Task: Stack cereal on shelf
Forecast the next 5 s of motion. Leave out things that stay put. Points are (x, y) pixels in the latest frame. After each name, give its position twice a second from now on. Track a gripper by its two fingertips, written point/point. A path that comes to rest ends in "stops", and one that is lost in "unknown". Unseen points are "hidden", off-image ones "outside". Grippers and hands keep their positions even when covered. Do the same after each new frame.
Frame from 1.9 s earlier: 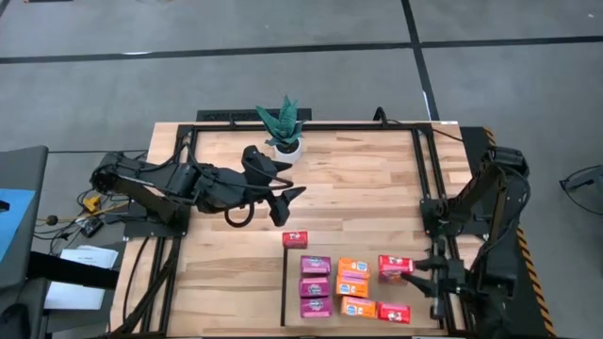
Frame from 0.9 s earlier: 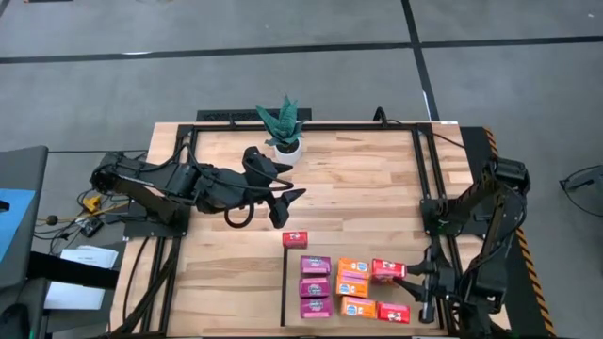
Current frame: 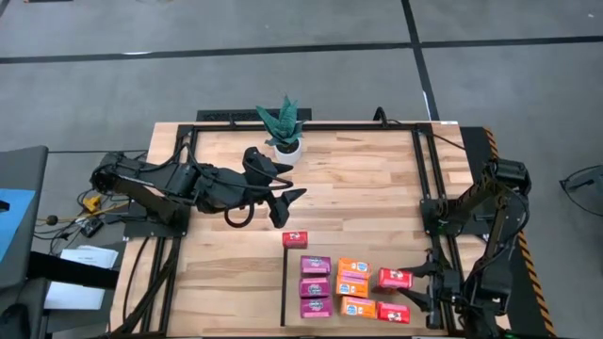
robot's right gripper: (398, 289)/(398, 270) (403, 285)/(403, 264) (411, 272)/(411, 251) (405, 251)/(405, 250) (398, 262)/(398, 262) (397, 272)/(397, 271) (395, 275)/(395, 274) (389, 274)/(389, 272) (388, 273)/(388, 272) (385, 276)/(385, 274) (400, 280)/(400, 278)

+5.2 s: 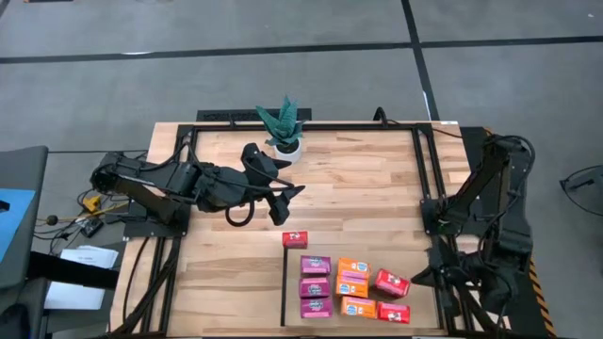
robot's left gripper: (293, 162)/(305, 185) (292, 163)/(304, 186) (294, 166)/(306, 188) (293, 167)/(305, 188) (293, 167)/(305, 188) (293, 166)/(305, 189) (293, 166)/(304, 188) (283, 158)/(294, 180) (281, 159)/(292, 182) stops
robot's right gripper: (410, 281)/(410, 280) (405, 281)/(405, 281) (396, 260)/(396, 259) (382, 270)/(381, 268) (380, 275)/(379, 273) (377, 274)/(376, 272) (385, 259)/(384, 256) (421, 288)/(421, 287) (414, 316)/(414, 315) (400, 307)/(400, 306) (415, 302)/(415, 302)

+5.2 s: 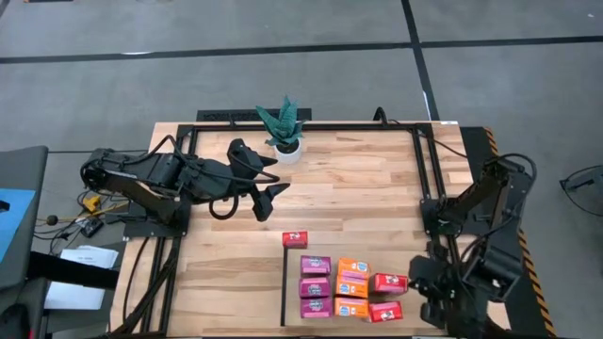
robot's right gripper: (410, 287)/(410, 286) (399, 282)/(399, 282) (409, 285)/(409, 282) (383, 266)/(383, 264) (377, 270)/(376, 267) (369, 268)/(369, 266) (374, 267)/(374, 266) (418, 291)/(417, 290) (429, 326)/(429, 324) outside (390, 337)/(390, 337)

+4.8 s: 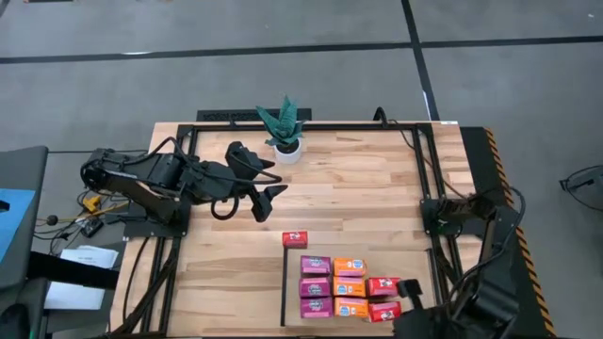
robot's left gripper: (276, 164)/(287, 185) (275, 164)/(286, 187) (276, 172)/(286, 194) (276, 173)/(286, 195) (270, 166)/(280, 187) (257, 164)/(268, 186) (233, 158)/(245, 179) (230, 159)/(242, 180) stops
robot's right gripper: (397, 335)/(397, 335) (383, 331)/(383, 331) (373, 318)/(373, 317) (381, 319)/(381, 318) (366, 225)/(365, 211) (320, 227)/(314, 208) (302, 233)/(295, 217) (296, 245)/(291, 230) (296, 243)/(290, 228) (296, 246)/(291, 232) (298, 246)/(293, 232)

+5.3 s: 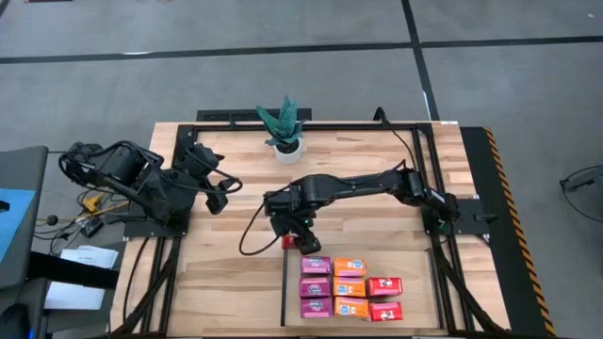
red cereal box: (294, 243) (293, 239) (292, 233) (295, 229) (297, 227) (297, 225) (297, 222) (296, 220) (295, 212) (290, 191) (291, 191)
robot's left gripper: (226, 157)/(238, 179) (226, 156)/(238, 177) (226, 156)/(238, 177) (225, 156)/(238, 177) (224, 155)/(236, 177) (227, 160)/(239, 180) (269, 180)/(273, 191) (287, 206)/(287, 206) (281, 201)/(281, 201) (279, 197)/(279, 197) (273, 179)/(273, 179)
robot's right gripper: (299, 246)/(294, 232) (297, 240)/(293, 227) (297, 231)/(294, 220) (298, 232)/(296, 224) (297, 223)/(296, 219) (318, 222)/(316, 215) (340, 186)/(340, 180) (346, 183)/(345, 177) (339, 183)/(339, 177) (323, 184)/(323, 177) (312, 177)/(312, 174)

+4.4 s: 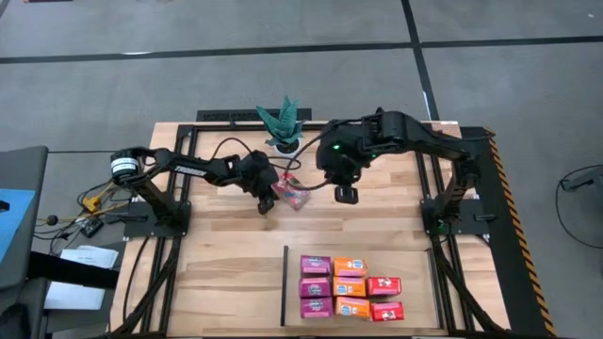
red cereal box: (290, 191) (291, 191) (291, 191) (291, 191) (292, 193) (294, 196) (295, 198) (298, 192) (301, 186) stops
robot's left gripper: (279, 198)/(279, 198) (275, 184)/(275, 184) (268, 177)/(268, 177) (265, 175)/(265, 175) (264, 175)/(264, 175) (264, 173)/(264, 173) (275, 179)/(275, 179) (276, 180)/(276, 180) (273, 183)/(273, 183) (275, 182)/(275, 182) (292, 186)/(292, 186)
robot's right gripper: (326, 183)/(326, 177) (308, 181)/(308, 177) (306, 182)/(306, 181) (304, 195)/(304, 194) (306, 201)/(307, 201) (308, 192)/(308, 191) (313, 197)/(313, 197) (309, 203)/(309, 202) (316, 203)/(317, 202) stops

